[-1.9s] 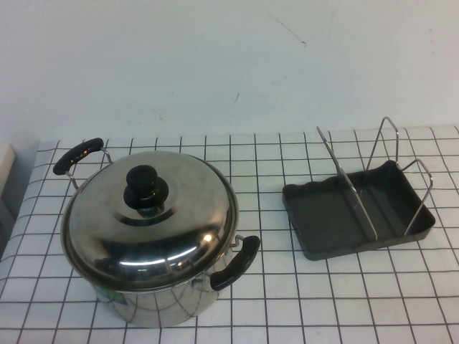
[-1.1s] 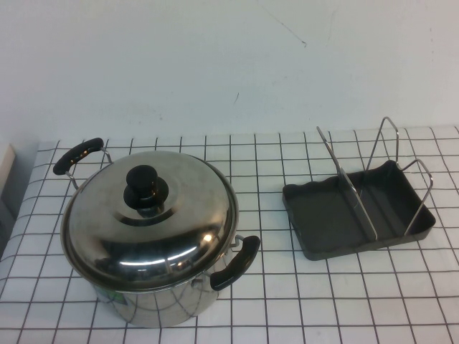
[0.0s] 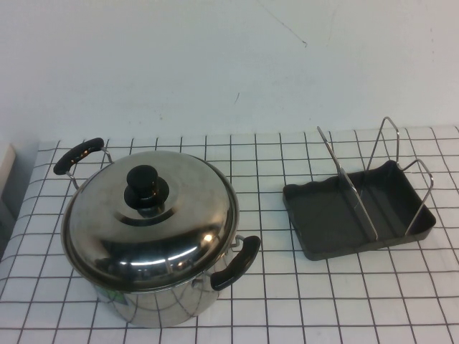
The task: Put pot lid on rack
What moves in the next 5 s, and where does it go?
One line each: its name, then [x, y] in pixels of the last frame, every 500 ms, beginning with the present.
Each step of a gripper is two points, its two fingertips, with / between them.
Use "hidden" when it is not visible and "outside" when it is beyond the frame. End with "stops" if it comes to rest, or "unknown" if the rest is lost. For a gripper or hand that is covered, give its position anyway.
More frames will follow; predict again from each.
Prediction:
steel pot lid with black knob: [149, 219] [149, 219] [149, 219] [149, 219] [149, 219] [149, 219] [151, 221] [154, 201] [206, 187] [282, 226] [288, 246]
robot's left gripper: outside outside outside [78, 159]/[98, 168] [105, 163]/[147, 191] [129, 156]/[168, 193] [141, 166]/[171, 188] [145, 157]/[166, 174] [194, 84]/[215, 115] [233, 132]/[243, 179] [234, 137]/[244, 184]

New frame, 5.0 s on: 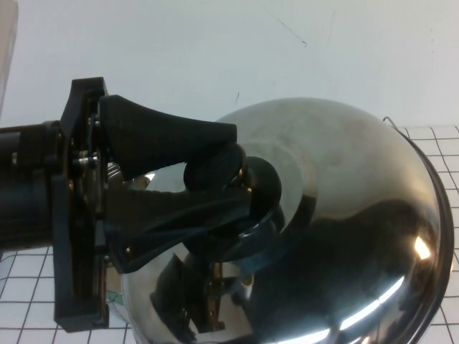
steel pot lid with black knob: [288, 246] [283, 231] [281, 223] [255, 224] [229, 225] [223, 222] [284, 194] [338, 132] [355, 64] [346, 75] [346, 96]
robot's left gripper: [234, 137]/[244, 184] [234, 134]/[244, 187] [233, 131]/[243, 185] [228, 116]/[241, 166] [231, 119]/[243, 167] [231, 122]/[243, 170] [230, 121]/[242, 168] [202, 71]/[233, 124] [125, 157]/[126, 157] [72, 267]/[72, 267] [26, 301]/[27, 301]
robot's right gripper: outside outside [441, 196]/[424, 213] [421, 187]/[407, 205] [404, 152]/[394, 177] [325, 196]/[323, 212] [334, 147]/[329, 152] [332, 122]/[334, 121] [323, 75]/[328, 72] [323, 109]/[328, 104] [317, 135]/[321, 131]

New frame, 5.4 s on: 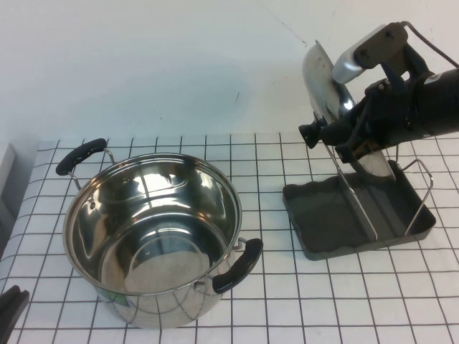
steel pot lid with black knob: [346, 113] [355, 126] [362, 139] [365, 152] [370, 151] stops
robot's left gripper: [22, 296]/[22, 296] [21, 295]/[22, 295] [21, 295]/[22, 296] [21, 295]/[22, 296] [21, 295]/[22, 295] [21, 295]/[22, 295] [21, 295]/[22, 295] [21, 295]/[22, 295] [23, 297]/[23, 297] outside outside
robot's right gripper: [320, 136]/[325, 133] [332, 161]/[336, 157] [331, 159]/[336, 156] [320, 160]/[346, 145] [343, 136]/[372, 118] [384, 125]/[416, 120] outside outside outside outside outside

